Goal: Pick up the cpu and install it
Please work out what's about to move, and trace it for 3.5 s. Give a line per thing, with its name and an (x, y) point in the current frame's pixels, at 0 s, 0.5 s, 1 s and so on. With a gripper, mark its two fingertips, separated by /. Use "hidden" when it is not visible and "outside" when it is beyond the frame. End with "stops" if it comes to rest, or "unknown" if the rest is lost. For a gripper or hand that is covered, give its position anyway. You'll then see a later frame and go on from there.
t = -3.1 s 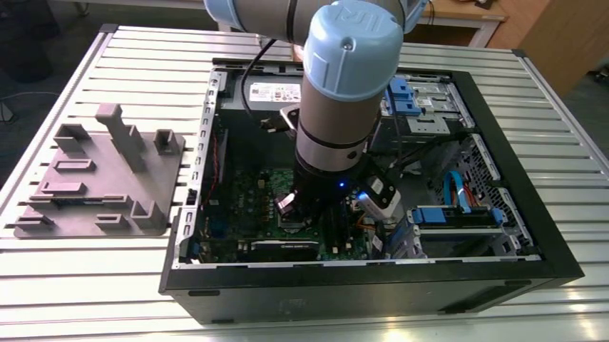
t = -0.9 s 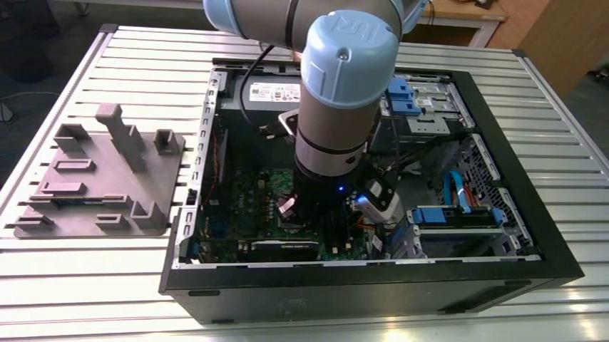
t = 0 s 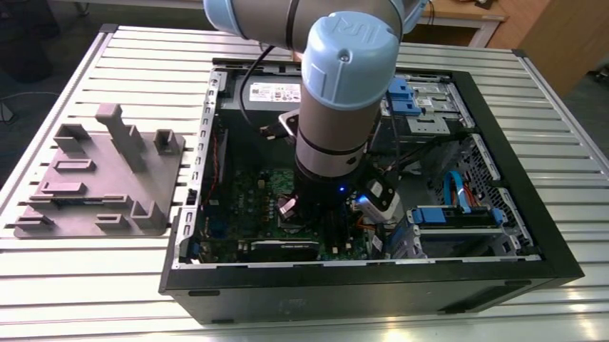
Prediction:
gripper: (317, 229)/(317, 229) (318, 226)/(317, 226) (318, 222)/(318, 222) (319, 219)/(319, 220) (318, 219)/(318, 219) (313, 217)/(312, 217) (305, 215)/(305, 215) (302, 213)/(302, 213)

